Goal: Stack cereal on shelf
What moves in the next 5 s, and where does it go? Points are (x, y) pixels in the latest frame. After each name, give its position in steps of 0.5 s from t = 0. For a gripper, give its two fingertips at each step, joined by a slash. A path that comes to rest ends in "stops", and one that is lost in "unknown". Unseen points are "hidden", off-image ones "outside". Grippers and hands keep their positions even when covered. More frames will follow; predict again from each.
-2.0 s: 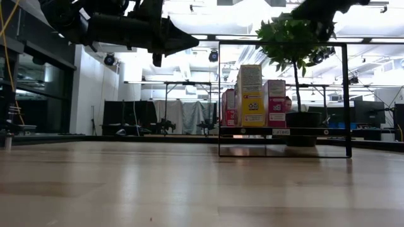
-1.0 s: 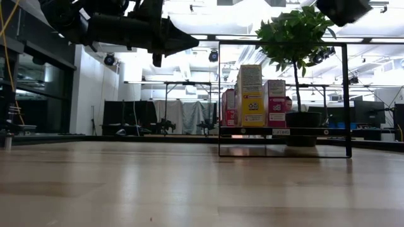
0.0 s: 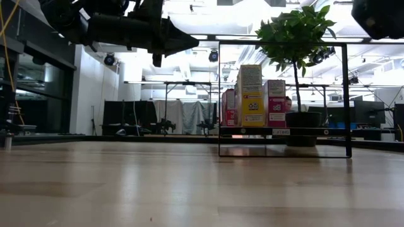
red cereal box: hidden hidden hidden (231, 2) (237, 24) (246, 62) (251, 89) (251, 99) (252, 103) hidden hidden
potted plant: (297, 76) (297, 76) (297, 76) (297, 76) (294, 76) (291, 77) stops
robot's right gripper: outside outside outside outside (236, 40)/(243, 39) (245, 68)/(253, 69) (245, 85)/(253, 85) (246, 90)/(254, 89) (247, 91)/(256, 91) (242, 100)/(250, 101) (241, 101)/(254, 101)

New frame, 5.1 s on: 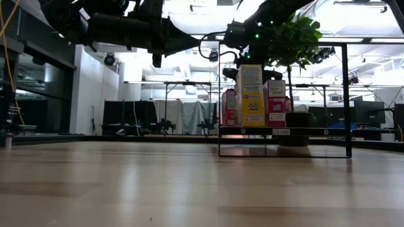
robot's left gripper: (199, 43)/(199, 43) (199, 43)/(199, 43) (199, 43)/(199, 43) (199, 43)/(199, 43) (198, 52)/(198, 52) (198, 49)/(198, 49) (199, 42)/(199, 42) (201, 16)/(201, 16) outside outside outside
robot's right gripper: (240, 101)/(254, 101) (243, 95)/(257, 95) (242, 80)/(255, 82) (235, 72)/(247, 75) (231, 59)/(238, 67) (267, 43)/(261, 58) (325, 12)/(313, 39) outside outside outside outside

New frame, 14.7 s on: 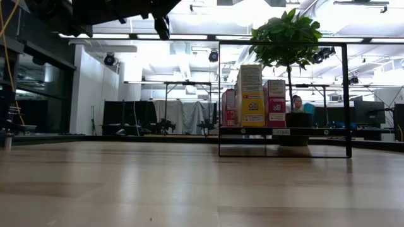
yellow Pops cereal box: hidden hidden hidden (293, 31) (306, 61) (303, 82) (297, 92) (291, 98) (291, 97) stops
robot's right gripper: outside outside outside (300, 17)/(308, 20) (299, 52)/(307, 56) (296, 72)/(304, 75) (291, 76)/(301, 80) (287, 84)/(303, 90) (290, 86)/(306, 91) (287, 81)/(303, 89) (286, 81)/(301, 88)

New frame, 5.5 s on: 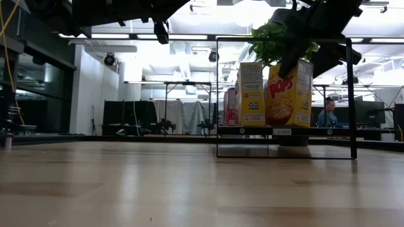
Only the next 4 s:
robot's right gripper: (281, 78)/(298, 86) (281, 78)/(305, 90) (288, 70)/(310, 85) (289, 46)/(308, 66) (306, 30)/(316, 53) (325, 42)/(332, 57) (324, 58)/(334, 66) (331, 67)/(333, 68) (321, 76)/(321, 76)

